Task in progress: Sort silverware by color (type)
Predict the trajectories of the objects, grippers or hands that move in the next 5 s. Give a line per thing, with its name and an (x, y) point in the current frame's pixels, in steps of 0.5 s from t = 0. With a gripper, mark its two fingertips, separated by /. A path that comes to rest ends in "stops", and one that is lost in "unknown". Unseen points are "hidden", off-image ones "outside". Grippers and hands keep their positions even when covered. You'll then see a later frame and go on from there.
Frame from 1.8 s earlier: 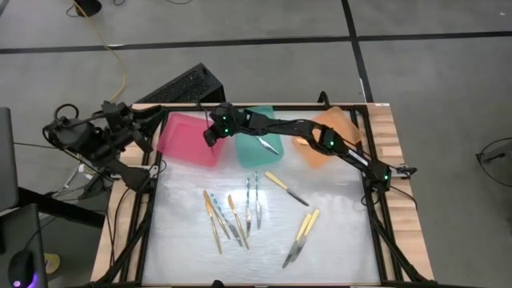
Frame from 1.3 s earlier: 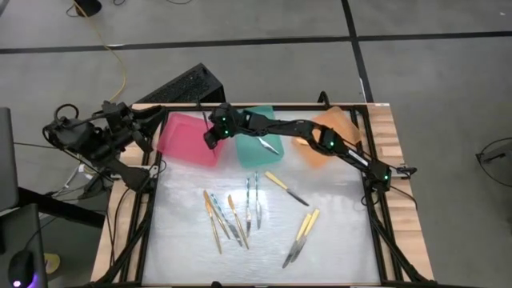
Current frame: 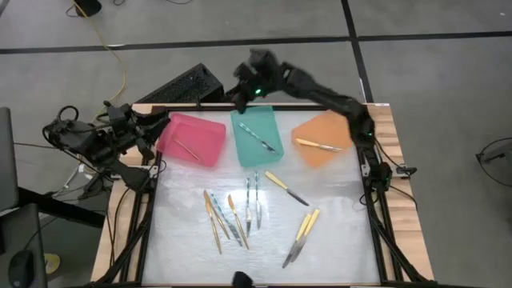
robot's left gripper: (167, 113)/(170, 119) (177, 137)/(179, 144) (184, 154)/(186, 161) (194, 178)/(194, 185) (206, 219)/(204, 226) (213, 235)/(209, 242) (221, 233)/(217, 239) (221, 233)/(216, 238) (220, 235)/(215, 240) stops
robot's right gripper: (223, 100)/(226, 95) (259, 111)/(262, 105) (281, 159)/(283, 152) (295, 201)/(296, 191) (320, 229)/(322, 219) (314, 246)/(316, 236) (311, 245)/(313, 235) (310, 243)/(312, 233) (309, 241)/(310, 231) stops

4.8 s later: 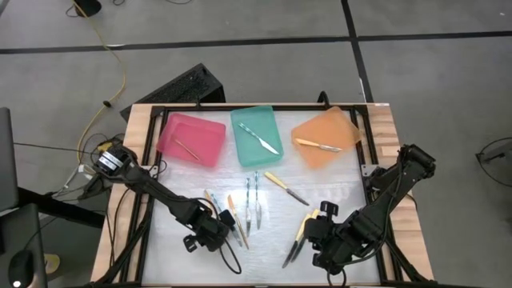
gold knife: (213, 226) (213, 226) (213, 225) hidden (230, 192) (231, 182) (233, 170) (234, 164) (234, 154) (223, 139) (206, 129)
robot's left gripper: (220, 237)/(215, 241) (217, 239)/(217, 240) (218, 241)/(218, 241) (229, 233)/(229, 233) (238, 195)/(238, 195) (236, 170)/(236, 170) (234, 162)/(234, 163) (236, 159)/(236, 159) (228, 152)/(229, 156) (198, 131)/(199, 135) (180, 123)/(182, 127)
robot's right gripper: (309, 239)/(310, 229) (308, 237)/(310, 228) (308, 237)/(310, 227) (304, 233)/(306, 223) (287, 218)/(289, 208) (242, 197)/(243, 187) (229, 181)/(230, 171) (228, 170)/(228, 168) (228, 160)/(228, 160) (221, 139)/(221, 138) (201, 126)/(201, 125)

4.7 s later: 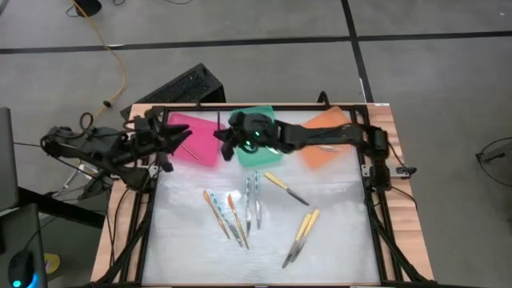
gold knife: (218, 133) (198, 126) (199, 126) (204, 135) (204, 135) (203, 134) (203, 136) (194, 142) stops
robot's left gripper: (188, 126)/(190, 130) (176, 120)/(179, 124) (169, 111)/(173, 114) (167, 109)/(170, 112) (167, 109)/(170, 112) (167, 110)/(170, 113) (167, 110)/(171, 113) (162, 100)/(164, 101) (106, 59)/(102, 58) (124, 66)/(122, 66) (131, 75)/(128, 74)
robot's right gripper: (214, 133)/(214, 133) (194, 126)/(194, 125) (198, 133)/(198, 132) (202, 140)/(202, 140) (203, 140)/(204, 140) (202, 140)/(203, 139) (202, 140)/(203, 139) (201, 141)/(203, 138) (200, 144)/(202, 141) (195, 154)/(197, 152) (186, 151)/(187, 149)

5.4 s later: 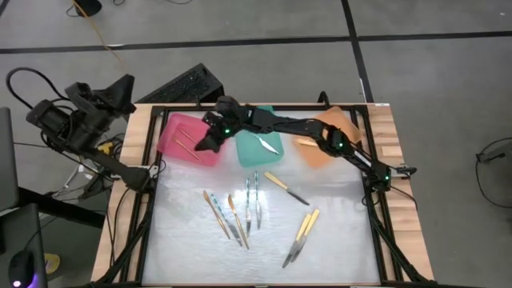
robot's left gripper: (133, 76)/(130, 75) (123, 71)/(120, 69) (126, 75)/(127, 76) (138, 86)/(141, 88) (144, 92)/(146, 93) (145, 93)/(147, 94) (150, 99)/(152, 99) (155, 105)/(157, 105) (159, 109)/(160, 110) stops
robot's right gripper: (196, 150)/(197, 148) (246, 158)/(248, 154) (253, 176)/(255, 172) (268, 186)/(270, 181) (287, 176)/(292, 172) (261, 188)/(266, 185) (251, 192)/(262, 187) (249, 193)/(259, 190) (255, 193)/(261, 191) (262, 194)/(265, 193) (264, 196)/(264, 196)

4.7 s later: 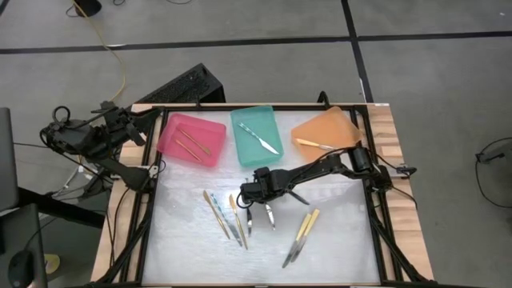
blue-handled knife: (266, 202) (263, 202) (259, 197) (247, 181) (239, 154) (240, 127) (245, 120) (247, 126) (249, 128) (251, 130) (253, 130)
robot's right gripper: (264, 195)/(266, 195) (262, 196)/(262, 196) (255, 190)/(255, 190) (240, 174)/(240, 174) (228, 143)/(228, 143) (235, 115)/(235, 115) (244, 106)/(244, 106) (241, 120)/(241, 120) (242, 124)/(242, 124) (245, 125)/(245, 125) (247, 125)/(247, 125)

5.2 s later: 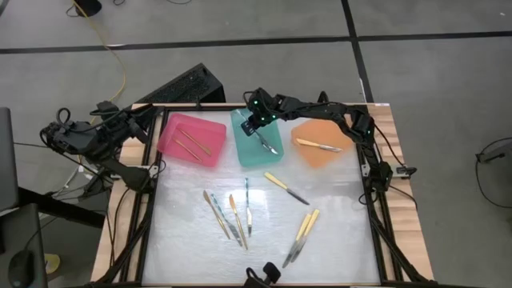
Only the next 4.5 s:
blue-handled knife: (254, 130) (254, 130) (254, 130) (254, 141) stops
robot's right gripper: (247, 125)/(248, 124) (247, 125)/(248, 124) (247, 125)/(248, 124) (247, 126)/(250, 124) (241, 122)/(245, 119) (242, 103)/(246, 99) (275, 106)/(281, 101) (298, 134)/(305, 129) (300, 178)/(306, 172) (274, 182)/(279, 176)

